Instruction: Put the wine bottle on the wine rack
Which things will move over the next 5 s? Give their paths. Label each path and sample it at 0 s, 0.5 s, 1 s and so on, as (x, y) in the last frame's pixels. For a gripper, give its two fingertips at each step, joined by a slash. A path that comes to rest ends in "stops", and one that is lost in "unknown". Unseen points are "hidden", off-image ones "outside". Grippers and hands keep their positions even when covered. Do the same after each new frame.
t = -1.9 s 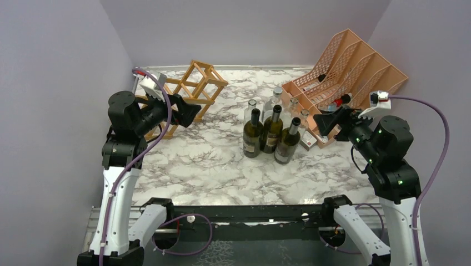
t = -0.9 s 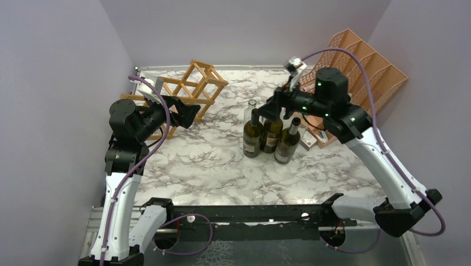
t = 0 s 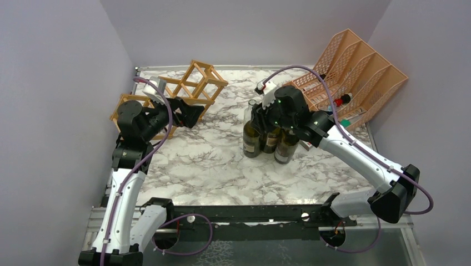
green wine bottle with cream label: (252, 136) (252, 137) (252, 140) (252, 140) (251, 143) (246, 135) (246, 138) (246, 140) (245, 140) (243, 127) (236, 119)
robot's left gripper: (184, 100)/(203, 106) (205, 113)/(220, 119) (221, 127)/(236, 137) (226, 132)/(241, 143) (232, 136)/(247, 148) (234, 135)/(247, 151) (244, 140)/(251, 159) (247, 140)/(253, 162) (248, 140)/(253, 159) (238, 108)/(244, 129) (235, 103)/(231, 119)
robot's right gripper: (251, 124)/(257, 119) (253, 124)/(257, 121) (247, 123)/(256, 114) (245, 124)/(251, 118) (244, 125)/(248, 120) (245, 119)/(248, 113) (245, 126)/(246, 118) (243, 128)/(243, 120) (244, 131)/(244, 116) (262, 126)/(270, 106) (263, 131)/(273, 119)

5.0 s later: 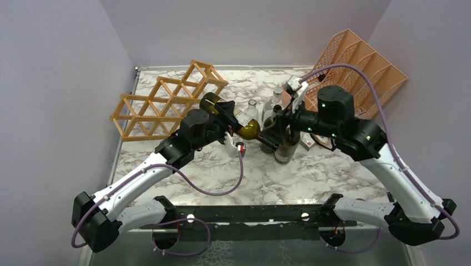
green wine bottle with cream label: (235, 119) (235, 118) (233, 117) (232, 116) (233, 108) (225, 114) (213, 131) (212, 131) (210, 127) (205, 122) (197, 117)
robot's left gripper: (235, 103)/(231, 119) (235, 103)/(231, 118) (235, 102)/(230, 117) (233, 99)/(229, 117) (222, 98)/(223, 118) (187, 94)/(210, 114) (150, 79)/(181, 80) (165, 85)/(195, 84) (171, 83)/(201, 83) stops
robot's right gripper: (263, 131)/(272, 119) (255, 143)/(262, 135) (252, 144)/(256, 140) (251, 143)/(255, 138) (250, 136)/(254, 132) (242, 141)/(247, 137) (228, 154)/(233, 151) (226, 153)/(232, 150) (222, 150)/(228, 147) (214, 145)/(220, 142) (207, 138)/(212, 134)

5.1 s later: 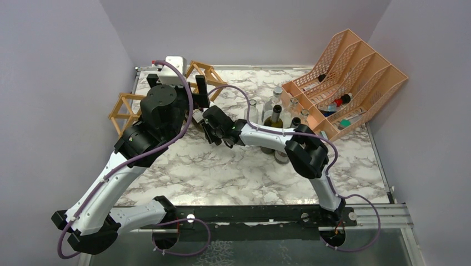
green wine bottle with cream label: (195, 115) (191, 110) (187, 106) (187, 105) stops
green wine bottle with brown label: (272, 132) (272, 132) (272, 132) (272, 132) (272, 132) (272, 132) (272, 132) (272, 132) (269, 137) (264, 145) (254, 145)
robot's left gripper: (175, 82)/(204, 83) (175, 82)/(204, 83) (175, 82)/(205, 84) (175, 82)/(204, 83) (162, 70)/(193, 70) (164, 84)/(194, 87) (192, 113)/(216, 121) (189, 108)/(213, 117) (199, 110)/(222, 119) (229, 130)/(245, 145) (241, 139)/(253, 156)
robot's right gripper: (206, 136)/(211, 133) (205, 133)/(210, 130) (198, 124)/(205, 119) (194, 116)/(201, 112) (192, 110)/(204, 104) (225, 103)/(240, 96) (268, 100)/(289, 96) (269, 108)/(281, 106) (269, 111)/(275, 109) (262, 121)/(267, 118) (255, 118)/(260, 114)

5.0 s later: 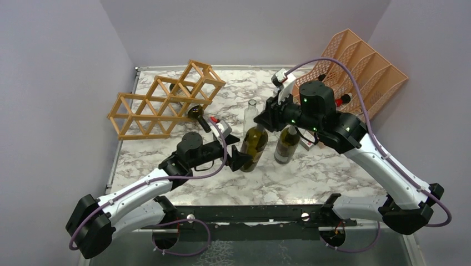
green wine bottle with brown label: (254, 145) (244, 140) (243, 137) (242, 127) (238, 125) (234, 124) (233, 124) (237, 117) (232, 116) (225, 124) (198, 147)
robot's left gripper: (241, 139)/(253, 156) (242, 136)/(255, 153) (242, 133)/(254, 148) (243, 111)/(249, 131) (241, 108)/(238, 125) (239, 108)/(234, 123) (237, 107)/(231, 122) (234, 107)/(230, 124) (210, 105)/(223, 127) (179, 80)/(210, 91) (167, 76)/(200, 84)
robot's right gripper: (255, 118)/(260, 114) (247, 111)/(252, 108) (249, 111)/(254, 108) (270, 116)/(281, 105) (266, 141)/(277, 129) (255, 151)/(262, 143) (252, 150)/(256, 145) (255, 145)/(259, 141) (250, 141)/(254, 138) (238, 151)/(243, 148) (212, 173)/(216, 169)

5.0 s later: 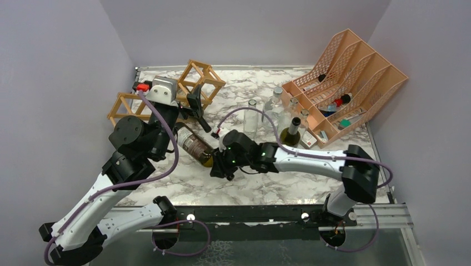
green wine bottle with brown label: (197, 148) (183, 147) (175, 143) (167, 139) (167, 137) (169, 134) (168, 129) (167, 124) (166, 120) (164, 118) (163, 118)
robot's left gripper: (167, 77)/(199, 85) (157, 86)/(190, 94) (164, 85)/(196, 95) (165, 84)/(196, 94) (166, 84)/(198, 94) (168, 84)/(199, 94) (169, 84)/(200, 94) (168, 83)/(199, 93) (169, 83)/(200, 93) (168, 82)/(199, 92) (153, 73)/(188, 81)
robot's right gripper: (211, 173)/(216, 169) (192, 172)/(197, 169) (182, 170)/(187, 167) (176, 166)/(181, 164) (178, 161)/(184, 160) (181, 154)/(187, 153) (181, 150)/(186, 148) (179, 147)/(185, 145) (175, 138)/(181, 135) (171, 135)/(180, 130) (171, 127)/(182, 122)

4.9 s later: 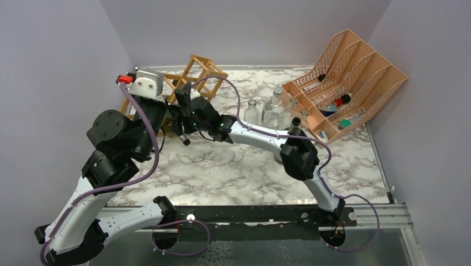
clear glass bottle: (251, 122) (251, 122) (251, 122) (251, 121) (251, 119) (249, 119) (251, 123) (254, 128) (253, 128) (261, 112) (263, 106)
robot's left gripper: (156, 73)/(190, 82) (147, 86)/(180, 95) (163, 105)/(191, 114) (188, 117)/(212, 126) (197, 123)/(219, 130) (221, 130)/(240, 141) (235, 119)/(251, 136) (248, 125)/(256, 140) (248, 122)/(255, 137) (248, 98)/(255, 112) (253, 90)/(256, 101)
robot's right gripper: (170, 129)/(182, 125) (201, 118)/(215, 113) (237, 103)/(258, 101) (244, 105)/(260, 104) (247, 104)/(254, 102) (249, 102)/(255, 99) (255, 104)/(262, 101) (261, 111)/(266, 107) (257, 118)/(269, 108) (270, 119)/(287, 102) (283, 122)/(301, 103)

